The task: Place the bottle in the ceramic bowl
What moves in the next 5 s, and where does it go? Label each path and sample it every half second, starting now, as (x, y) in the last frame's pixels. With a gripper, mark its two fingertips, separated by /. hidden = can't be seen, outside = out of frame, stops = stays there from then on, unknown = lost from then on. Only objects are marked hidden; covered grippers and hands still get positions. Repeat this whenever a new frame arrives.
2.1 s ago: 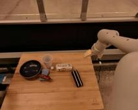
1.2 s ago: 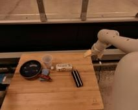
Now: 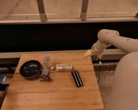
robot's right gripper: (84, 58)/(97, 58) (81, 58)/(94, 55) (72, 60)/(83, 55) (66, 64)/(75, 57) (63, 66)/(72, 58) (60, 66)/(68, 59) (60, 66)/(68, 59) (56, 69)/(63, 60) (58, 71)/(66, 62) (61, 72)/(69, 65) (62, 72)/(67, 67)

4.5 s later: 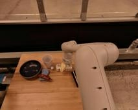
clear plastic bottle with white label: (62, 67) (61, 68) (60, 68) (63, 68) (67, 65) (66, 60) (61, 56) (52, 54) (45, 53) (39, 54) (37, 54)
robot's right gripper: (61, 72)/(69, 65) (62, 72)/(67, 67) (64, 69)/(65, 69) (67, 69)/(67, 68) (70, 66)/(71, 66) (71, 61)/(71, 60) (65, 57)/(66, 56) (58, 54)/(58, 53) (47, 54)/(47, 53) (44, 54)/(45, 53) (44, 54)/(44, 53)

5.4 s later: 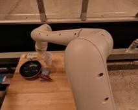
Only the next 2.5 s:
clear plastic bottle with white label: (34, 57) (31, 61) (31, 65) (31, 68) stops
robot's right gripper: (41, 56)/(41, 55) (38, 59)/(38, 58) (37, 64)/(37, 63) (36, 67)/(36, 66) (35, 70)/(37, 64) (35, 72)/(38, 62)

